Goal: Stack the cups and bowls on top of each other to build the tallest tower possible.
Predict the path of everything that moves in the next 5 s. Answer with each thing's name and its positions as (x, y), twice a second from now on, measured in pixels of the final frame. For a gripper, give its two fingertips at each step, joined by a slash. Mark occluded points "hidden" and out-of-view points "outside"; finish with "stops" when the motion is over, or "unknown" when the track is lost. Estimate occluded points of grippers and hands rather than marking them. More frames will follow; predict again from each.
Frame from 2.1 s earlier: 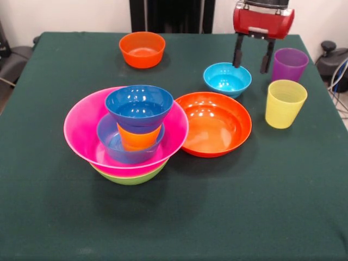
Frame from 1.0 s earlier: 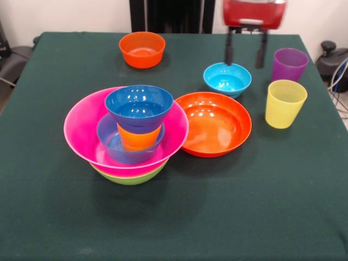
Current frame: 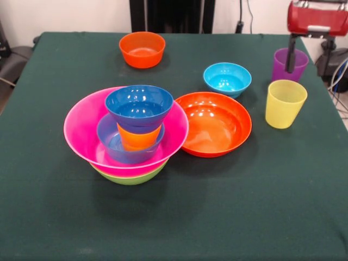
yellow cup: (285, 104) (285, 104) (285, 104) (285, 104) (284, 103) (285, 104) (285, 104) (285, 104) (287, 105) (293, 110) (298, 114)
gripper: (321, 75)/(297, 72) (299, 91)/(277, 88) (299, 94)/(277, 90) (298, 98)/(277, 94) (294, 100)/(273, 96) (293, 100)/(272, 96) (288, 100)/(268, 95) (282, 104)/(262, 100) (280, 113)/(261, 108) (278, 116)/(278, 116) (281, 118)/(281, 118)

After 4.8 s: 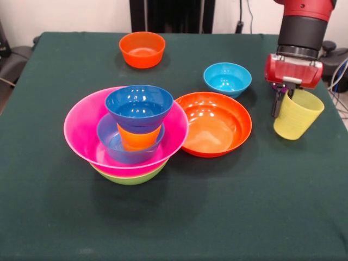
yellow cup: (298, 114) (298, 115) (316, 104) (332, 92) (336, 83) (325, 69) (336, 32) (346, 14) (291, 24) (238, 45) (228, 69)
gripper: (281, 118)/(281, 118) (280, 119)/(280, 119) (293, 113)/(293, 113) (314, 97)/(314, 97) (317, 89)/(317, 89) (301, 75)/(301, 75) (313, 39)/(313, 39) (322, 19)/(322, 19) (268, 27)/(268, 27) (205, 53)/(205, 53) (200, 77)/(200, 77)

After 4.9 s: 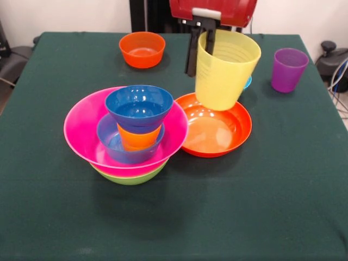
yellow cup: (226, 69) (243, 69) (253, 64) (246, 55) (233, 50) (237, 49) (234, 52) (218, 58) (207, 62) (201, 52) (196, 43)
gripper: (199, 77)/(199, 77) (217, 83)/(217, 83) (226, 73)/(226, 73) (214, 63)/(214, 63) (201, 59)/(201, 59) (207, 60)/(207, 60) (204, 62)/(204, 62) (186, 68)/(186, 68) (179, 72)/(179, 72) (175, 63)/(175, 63) (169, 53)/(169, 53)

